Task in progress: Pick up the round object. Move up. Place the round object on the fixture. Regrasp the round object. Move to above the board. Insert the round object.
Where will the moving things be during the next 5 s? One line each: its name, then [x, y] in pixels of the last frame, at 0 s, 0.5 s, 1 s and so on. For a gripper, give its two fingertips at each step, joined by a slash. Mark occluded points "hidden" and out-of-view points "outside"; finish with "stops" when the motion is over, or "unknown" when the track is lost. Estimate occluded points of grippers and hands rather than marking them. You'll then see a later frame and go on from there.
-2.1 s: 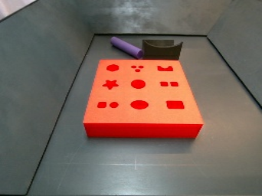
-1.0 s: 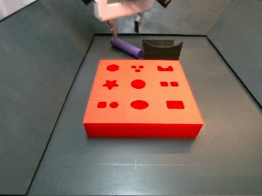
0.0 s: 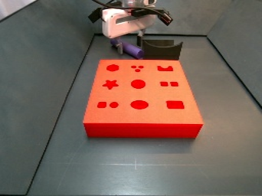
purple cylinder: [127, 47] [128, 47] [126, 46] [126, 39] [126, 33] [125, 22] [126, 5] [135, 0] [145, 1] [154, 2] [165, 1]
gripper: [139, 47]/[123, 53] [134, 50]/[127, 53] [133, 49]/[126, 52] [131, 49]/[124, 52] [131, 38]/[123, 40] [132, 27]/[124, 29] [132, 9]/[123, 11] [138, 1]/[128, 3] [154, 4]/[142, 6] [161, 5]/[148, 6] [172, 5]/[159, 7]

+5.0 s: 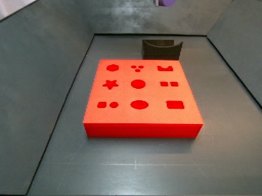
purple cylinder: [165, 1] [165, 1] [165, 14] [164, 28] [163, 37] [163, 39] [163, 41] stops
gripper: [172, 5]/[159, 7] [174, 5]/[161, 6] [172, 12]/[160, 13] [170, 37]/[159, 36] [170, 42]/[159, 42] [177, 43]/[153, 42] [182, 26]/[155, 25] [187, 8]/[158, 6] outside outside outside

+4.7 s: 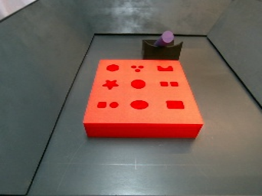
purple cylinder: [163, 41] [163, 41] [163, 41] [163, 41] [163, 41] [163, 41] [163, 41] [163, 41] [169, 27] hidden hidden
gripper: outside outside outside outside outside [187, 2]/[157, 1] [182, 24]/[155, 25] [174, 40]/[158, 40] [176, 26]/[164, 25] [182, 1]/[169, 0] outside

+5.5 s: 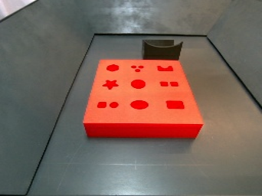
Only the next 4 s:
purple cylinder: hidden [152, 0] [141, 0] [134, 1] [139, 12] [144, 32] [142, 46] [141, 56] [143, 63]
gripper: outside outside outside outside outside [164, 15]/[144, 12] [153, 35]/[135, 32] [154, 41]/[136, 38] [153, 58]/[137, 56]

